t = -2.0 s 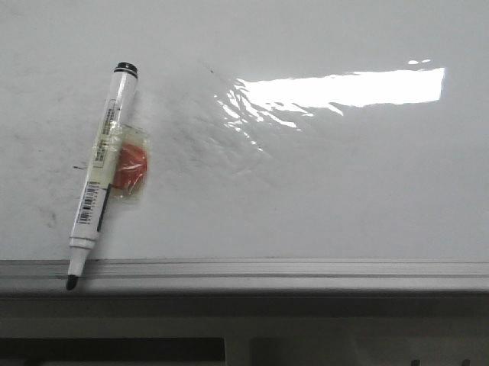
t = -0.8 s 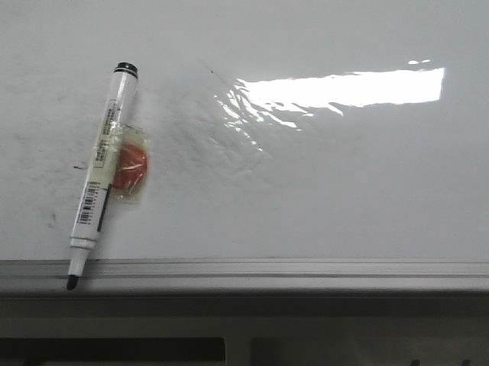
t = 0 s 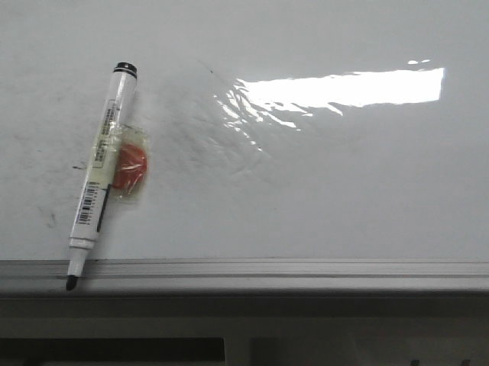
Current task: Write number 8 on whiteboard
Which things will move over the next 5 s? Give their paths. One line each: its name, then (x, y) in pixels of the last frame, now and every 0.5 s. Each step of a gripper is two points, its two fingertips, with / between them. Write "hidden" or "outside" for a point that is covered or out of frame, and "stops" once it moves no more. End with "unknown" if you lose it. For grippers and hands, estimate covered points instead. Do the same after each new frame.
white marker with taped red magnet: (106, 170) (106, 170) (106, 170) (106, 170) (106, 170) (106, 170) (106, 170) (106, 170) (106, 170) (111, 169) (122, 166)
left gripper: outside outside outside outside outside outside outside outside (69, 174)/(31, 154) (109, 193)/(74, 175) (114, 215)/(87, 198)

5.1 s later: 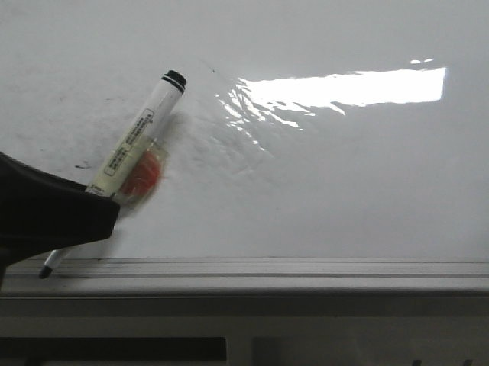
white marker with taped red magnet: (124, 165) (162, 98) (194, 44) (194, 55) (195, 66) (229, 49) (272, 25) (315, 0) (348, 18) (316, 0) (245, 15)
left gripper: (115, 220)/(90, 203) (147, 164)/(122, 141) (179, 117)/(152, 86) (182, 127)/(155, 92) (184, 136)/(158, 99) outside outside outside outside outside outside
right gripper: outside outside (413, 2)/(432, 2) (321, 23)/(347, 24) (229, 43)/(263, 46) outside outside outside (371, 2)/(400, 6) outside outside

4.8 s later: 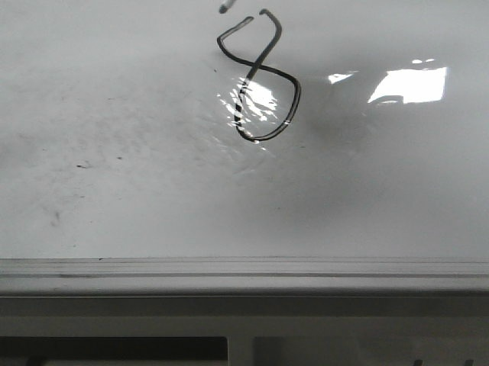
white marker with taped red magnet: (279, 0) (195, 38) (178, 45) (166, 54) (142, 76) (118, 98) (103, 111) stops
left gripper: outside (182, 124)/(153, 85) (182, 119)/(152, 87) (175, 119)/(145, 94) (157, 127)/(129, 107) (139, 135)/(113, 120) (128, 140)/(103, 128) outside outside outside outside
right gripper: outside (195, 9)/(240, 12) (178, 10)/(248, 18) (172, 13)/(260, 22) (186, 17)/(277, 23) (200, 22)/(293, 24) (208, 25)/(303, 25) outside outside outside outside

